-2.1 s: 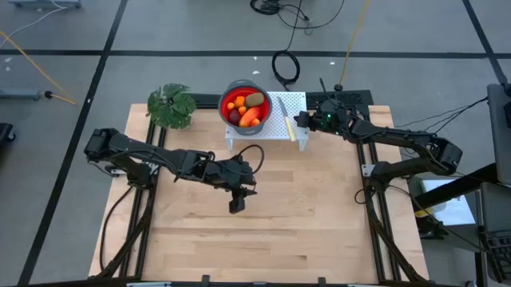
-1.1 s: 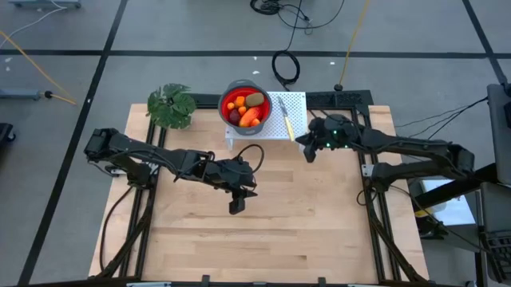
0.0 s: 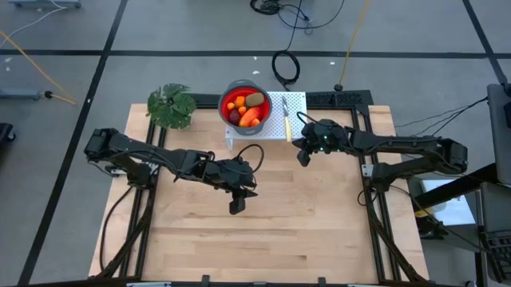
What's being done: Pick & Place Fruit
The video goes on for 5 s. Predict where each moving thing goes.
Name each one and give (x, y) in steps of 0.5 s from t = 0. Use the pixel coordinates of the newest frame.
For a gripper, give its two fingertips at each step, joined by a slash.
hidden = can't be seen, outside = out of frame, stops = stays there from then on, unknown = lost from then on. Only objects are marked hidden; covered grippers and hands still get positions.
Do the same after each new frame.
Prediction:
robot's right gripper: (292, 143)/(292, 143) (290, 145)/(290, 145) (286, 146)/(286, 146) (285, 141)/(285, 141) (284, 146)/(284, 146) (286, 141)/(286, 141) (286, 139)/(286, 139) (294, 131)/(294, 131) (293, 135)/(293, 135) (292, 137)/(292, 137) (289, 137)/(289, 137)

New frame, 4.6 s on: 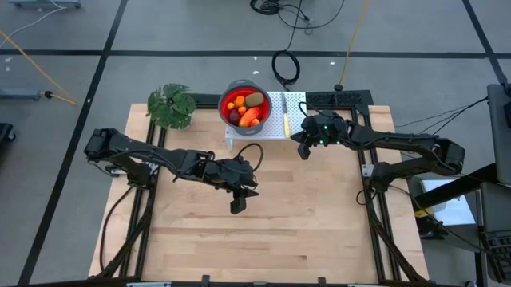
robot's left gripper: (258, 186)/(258, 193) (258, 186)/(259, 193) (259, 186)/(260, 193) (260, 186)/(261, 193) (260, 186)/(260, 194) (259, 190)/(260, 197) (250, 197)/(248, 206) (225, 184)/(222, 192) (206, 175)/(205, 183) (201, 171)/(200, 179) (198, 159)/(199, 166)
robot's right gripper: (290, 137)/(290, 137) (289, 137)/(289, 137) (289, 137)/(289, 137) (289, 137)/(289, 137) (289, 137)/(289, 137) (286, 138)/(286, 138) (301, 136)/(301, 136) (323, 140)/(323, 140) (332, 148)/(332, 148) (321, 151)/(321, 151) (324, 153)/(324, 153)

